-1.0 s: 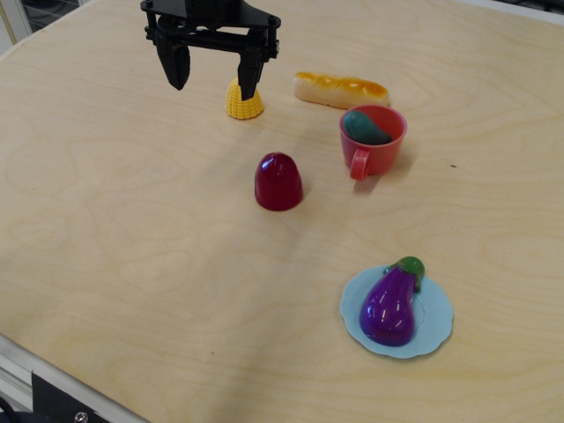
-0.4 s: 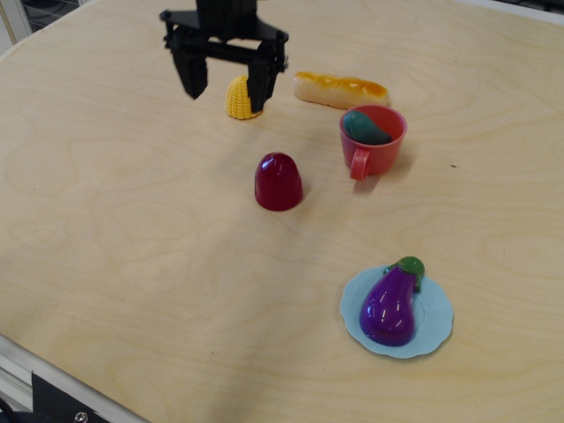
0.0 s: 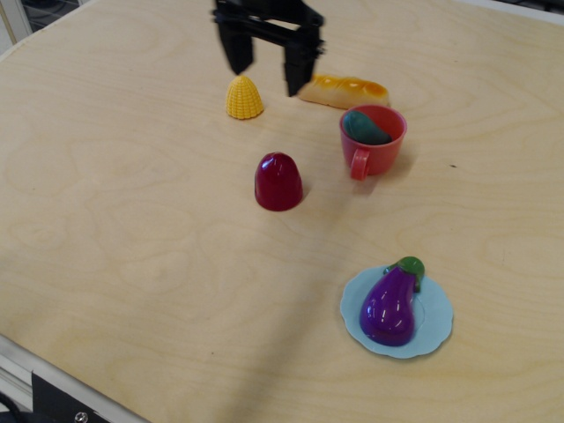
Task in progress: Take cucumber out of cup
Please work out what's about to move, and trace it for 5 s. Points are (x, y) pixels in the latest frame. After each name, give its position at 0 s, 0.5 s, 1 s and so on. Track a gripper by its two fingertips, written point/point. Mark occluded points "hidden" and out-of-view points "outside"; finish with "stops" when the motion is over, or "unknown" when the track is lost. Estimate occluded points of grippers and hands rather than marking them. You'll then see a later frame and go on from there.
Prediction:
green toy cucumber: (369, 134) (369, 134) (369, 134) (369, 134) (367, 133) (367, 132) (369, 85) (316, 77) (264, 86) (267, 120) (269, 153)
black robot gripper: (238, 74)/(292, 96) (323, 95)/(369, 123) (340, 115)/(383, 145) (336, 117)/(375, 145) (337, 123)/(360, 140) (340, 122)/(361, 138) (345, 75)/(367, 91) (291, 67)/(314, 82) (238, 78)/(260, 92) (219, 121)/(238, 132) (199, 163)/(217, 173)

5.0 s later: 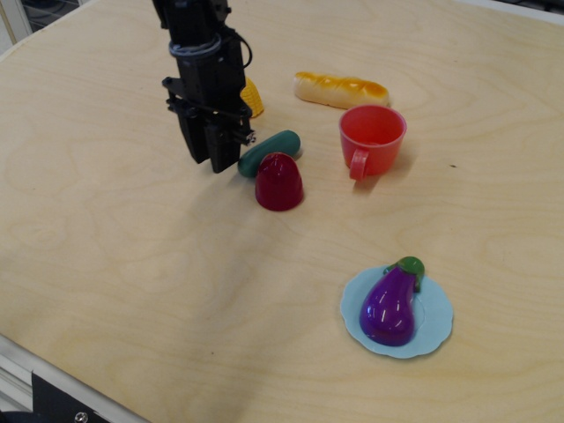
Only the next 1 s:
black robot gripper: (199, 163)/(217, 173) (191, 132)/(222, 149) (183, 101)/(227, 125)

